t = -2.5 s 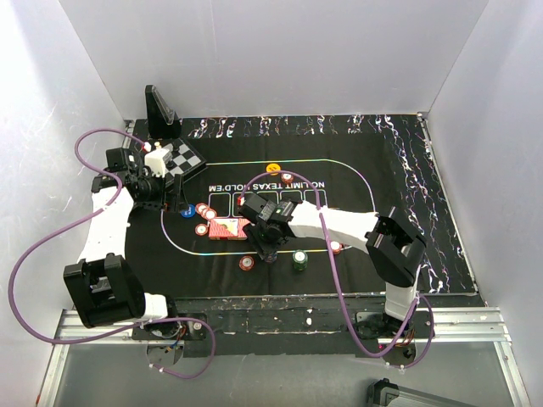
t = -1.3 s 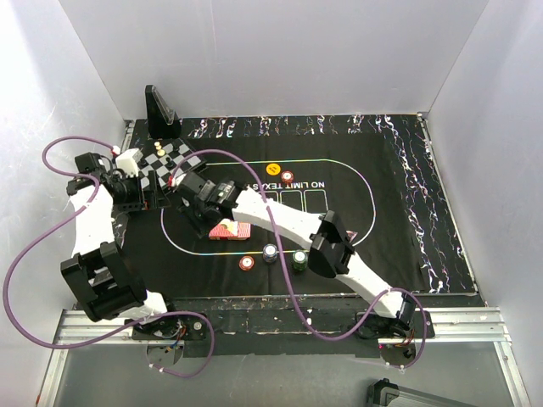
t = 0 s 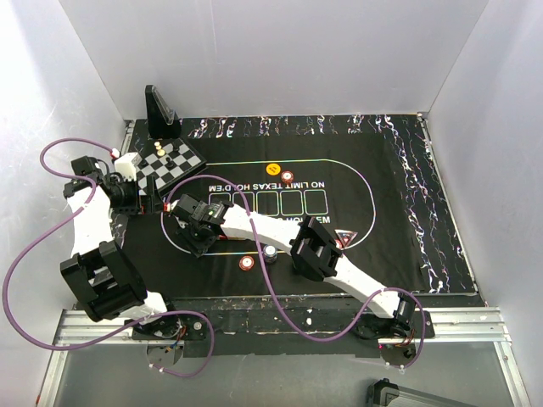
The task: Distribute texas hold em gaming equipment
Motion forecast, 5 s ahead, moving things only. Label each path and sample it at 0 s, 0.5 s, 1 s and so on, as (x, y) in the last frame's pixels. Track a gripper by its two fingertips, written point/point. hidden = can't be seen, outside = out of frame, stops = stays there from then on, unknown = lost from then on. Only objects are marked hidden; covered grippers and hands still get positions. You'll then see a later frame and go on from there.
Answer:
right gripper: (198, 256)/(208, 248) (198, 258)/(211, 248) (230, 247)/(244, 237) (251, 252)/(269, 242) (259, 262)/(278, 251) (263, 264)/(278, 254) (265, 263)/(277, 254) (265, 263)/(277, 254) (265, 262)/(277, 254) (267, 253)/(279, 245) (271, 237)/(284, 231)

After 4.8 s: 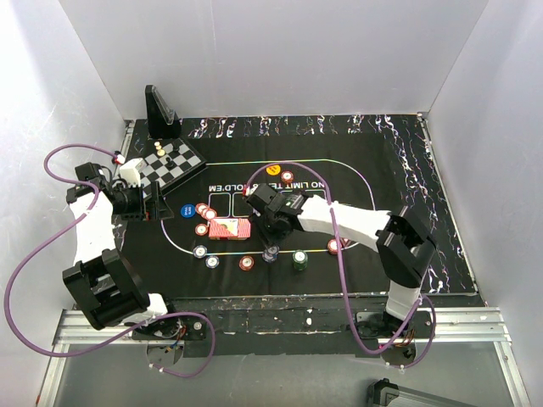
right gripper: (268, 246)/(281, 238) (278, 220)/(292, 215) (288, 195)/(302, 193) (296, 173)/(312, 172) (293, 166)/(315, 165) (251, 214)/(271, 210) (255, 249)/(276, 239) (257, 257)/(278, 247) (261, 264)/(279, 253) (264, 263)/(278, 254) (268, 253)/(281, 245)

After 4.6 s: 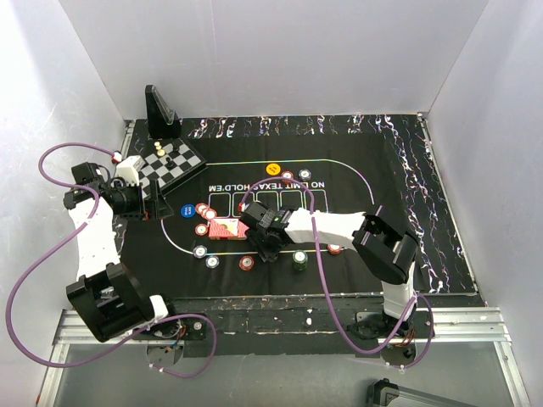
right gripper: (265, 262)/(278, 254) (269, 250)/(282, 243) (329, 224)/(343, 223) (349, 222)/(366, 224) (345, 220)/(365, 224) (335, 214)/(360, 219) (310, 220)/(333, 221) (287, 253)/(309, 248) (287, 263)/(309, 254) (290, 264)/(308, 256) (292, 264)/(308, 256)

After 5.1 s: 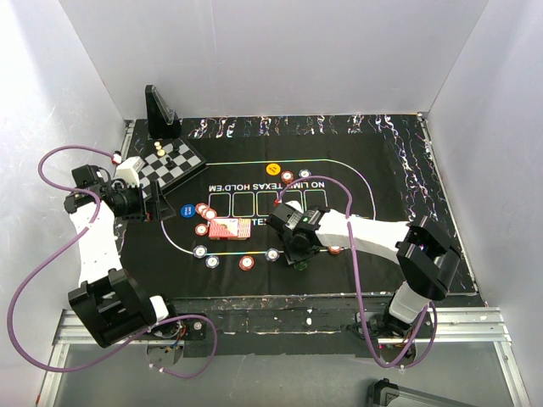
right gripper: (292, 264)/(308, 256) (289, 252)/(305, 247) (230, 240)/(245, 235) (219, 248)/(233, 241) (214, 252)/(229, 243) (212, 252)/(229, 243) (211, 252)/(230, 243) (223, 238)/(242, 229) (265, 252)/(285, 244) (282, 261)/(303, 253) (288, 265)/(309, 256)

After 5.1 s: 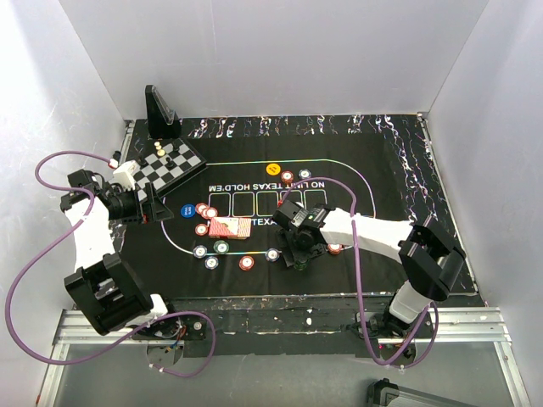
green poker chip stack: (301, 259) (301, 259) (301, 259) (301, 259) hidden hidden hidden hidden hidden (325, 175) (325, 175)
right gripper: (289, 266)/(311, 257) (293, 264)/(310, 257) (293, 264)/(309, 257) (294, 263)/(310, 257) (294, 264)/(310, 258) (294, 264)/(310, 258) (296, 249)/(311, 245) (304, 198)/(319, 196) (315, 176)/(332, 176) (313, 176)/(337, 176) (310, 174)/(336, 174)

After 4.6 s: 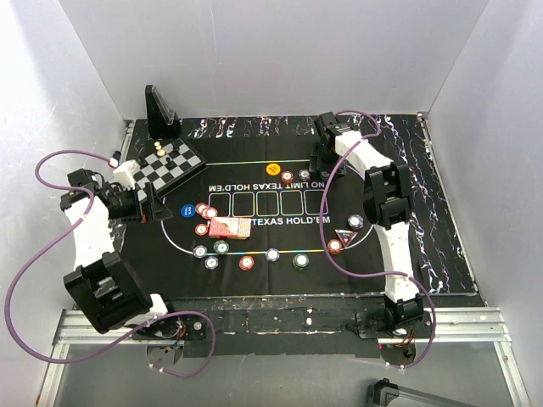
green poker chip stack: (300, 261) (300, 261) (300, 261) (300, 261) (303, 261) (313, 259) (323, 258) (336, 265) stops
small chessboard: (168, 166) (168, 166) (168, 166) (168, 166) (168, 166) (168, 166) (168, 166) (168, 166) (168, 166) (167, 167) (149, 174)
left gripper: (154, 221)/(173, 217) (154, 221)/(173, 217) (154, 221)/(173, 217) (154, 221)/(173, 217) (154, 221)/(173, 217) (154, 221)/(173, 216) (154, 221)/(173, 216) (153, 219)/(173, 214) (158, 218)/(177, 212) (175, 219)/(192, 214) (212, 228)/(227, 229)
right gripper: (313, 176)/(338, 176) (303, 184)/(329, 184) (294, 218)/(317, 214) (291, 246)/(313, 239) (292, 265)/(313, 257) (303, 262)/(322, 256) (315, 259)/(331, 256) (327, 264)/(345, 262) (325, 257)/(346, 256) (317, 237)/(342, 237) (315, 224)/(340, 225)

